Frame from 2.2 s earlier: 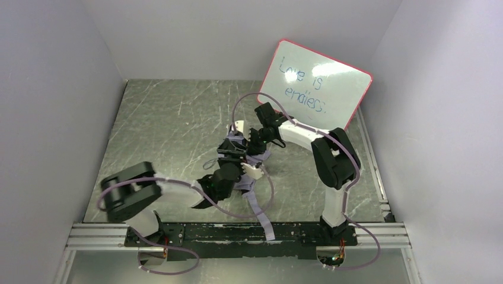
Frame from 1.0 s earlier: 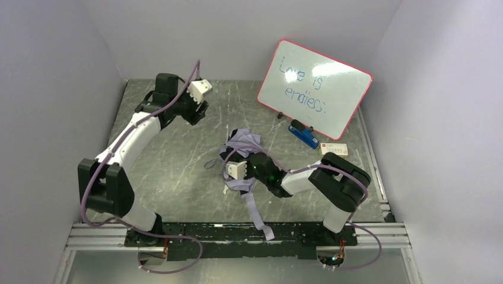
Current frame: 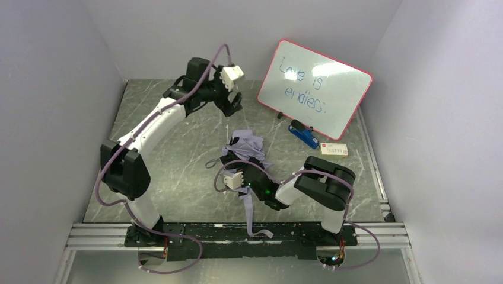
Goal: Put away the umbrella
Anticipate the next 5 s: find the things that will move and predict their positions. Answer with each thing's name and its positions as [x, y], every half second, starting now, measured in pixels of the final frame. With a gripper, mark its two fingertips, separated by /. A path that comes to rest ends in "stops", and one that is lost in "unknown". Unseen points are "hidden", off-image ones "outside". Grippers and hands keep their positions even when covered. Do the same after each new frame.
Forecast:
robot's left gripper: [231, 90]/[242, 108] [241, 119]/[245, 136] [239, 146]/[240, 162] [237, 152]/[237, 169] [237, 156]/[237, 168] [236, 161]/[236, 166] [236, 159]/[237, 164] [235, 155]/[236, 161] [235, 146]/[237, 151] [236, 147]/[237, 152] [238, 152]/[238, 156]
robot's right gripper: [251, 160]/[251, 159] [251, 160]/[251, 159] [251, 160]/[251, 159] [251, 160]/[251, 159] [251, 160]/[251, 159] [252, 164]/[252, 155] [253, 167]/[263, 152] [281, 140]/[300, 135] [285, 127]/[303, 124] [272, 130]/[286, 120] [264, 139]/[269, 124]

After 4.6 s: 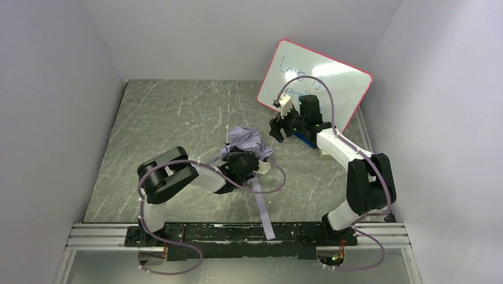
lavender folding umbrella: [245, 151] [247, 153] [247, 155] [247, 156] [247, 158] stops
robot's left gripper: [236, 148]/[237, 154] [238, 153]/[238, 157] [239, 154]/[239, 159] [239, 156]/[239, 160] [240, 154]/[240, 162] [219, 141]/[224, 151] [188, 132]/[195, 139] [216, 117]/[224, 132] [239, 129]/[244, 146] [238, 150]/[240, 165] [240, 154]/[241, 168]
robot's right gripper: [270, 133]/[281, 121] [263, 143]/[265, 128] [251, 154]/[251, 139] [252, 159]/[252, 148] [252, 158]/[253, 150] [252, 158]/[253, 150] [253, 158]/[253, 150] [255, 157]/[255, 150] stops

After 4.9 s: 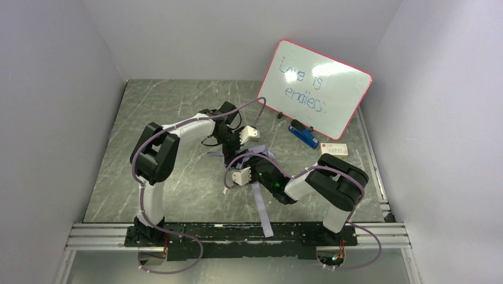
lavender folding umbrella: [248, 160] [249, 161] [250, 162] [251, 164] [252, 165] [252, 165] [253, 167] stops
robot's left gripper: [239, 153]/[240, 169] [240, 158]/[240, 163] [241, 158]/[241, 163] [240, 159]/[241, 164] [240, 158]/[241, 164] [241, 159]/[242, 164] [242, 162]/[242, 166] [242, 165]/[242, 168] [242, 166]/[242, 170] [243, 165]/[242, 172] [235, 153]/[238, 170]
robot's right gripper: [255, 159]/[255, 153] [256, 160]/[256, 154] [258, 164]/[261, 152] [275, 144]/[288, 137] [304, 119]/[322, 120] [282, 122]/[300, 117] [266, 145]/[277, 133] [260, 162]/[264, 147] [257, 174]/[259, 160] [259, 172]/[260, 168] [260, 173]/[261, 167]

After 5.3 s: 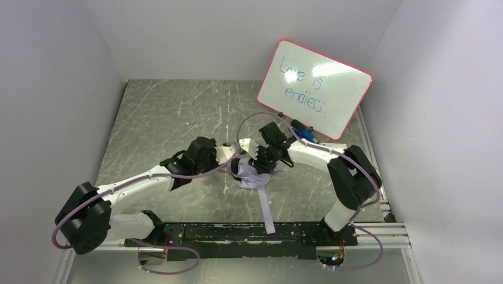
lavender folding umbrella: [254, 171] [256, 166] [258, 163] [258, 163] [258, 163] [258, 163] [258, 161] [258, 159] [257, 157] stops
robot's left gripper: [205, 148]/[212, 161] [206, 136]/[215, 150] [233, 131]/[238, 149] [246, 149]/[248, 165] [244, 157]/[245, 171] [247, 157]/[248, 170] [249, 161]/[250, 166] [249, 159]/[251, 165] [248, 154]/[250, 160] stops
robot's right gripper: [260, 171]/[261, 165] [260, 160]/[260, 153] [261, 161]/[260, 154] [261, 161]/[260, 154] [261, 161]/[260, 154] [261, 161]/[260, 154] [262, 160]/[262, 153] [260, 161]/[263, 150] [269, 150]/[280, 145] [284, 168]/[299, 170] [278, 180]/[293, 181]

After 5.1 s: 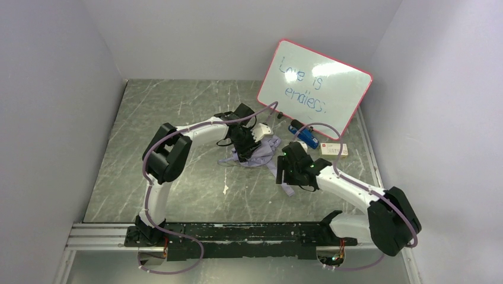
robot's right gripper: [278, 180]/[293, 181] [277, 182]/[290, 182] [277, 182]/[281, 182] [274, 185]/[274, 185] [257, 202]/[257, 202] [256, 210]/[260, 209] [264, 205]/[278, 203] [277, 180]/[281, 181] [256, 184]/[258, 183] [256, 188]/[260, 188] [270, 171]/[280, 172]

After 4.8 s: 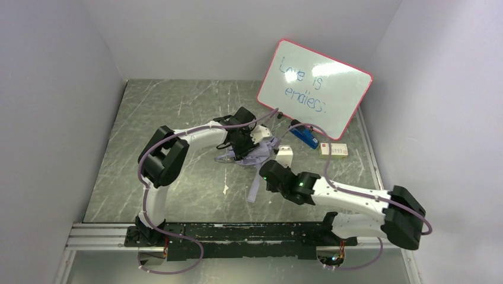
robot's left gripper: [242, 149]/[244, 155] [243, 148]/[245, 155] [243, 148]/[244, 155] [243, 150]/[243, 156] [244, 151]/[243, 157] [243, 152]/[243, 157] [242, 151]/[242, 159] [233, 138]/[237, 150] [213, 123]/[221, 135] [234, 124]/[240, 139] [244, 134]/[247, 149]
robot's right gripper: [268, 179]/[274, 179] [298, 143]/[312, 150] [291, 122]/[307, 123] [267, 127]/[277, 116] [264, 151]/[268, 138] [261, 164]/[263, 151] [261, 161]/[262, 156] [262, 159]/[264, 153] stops

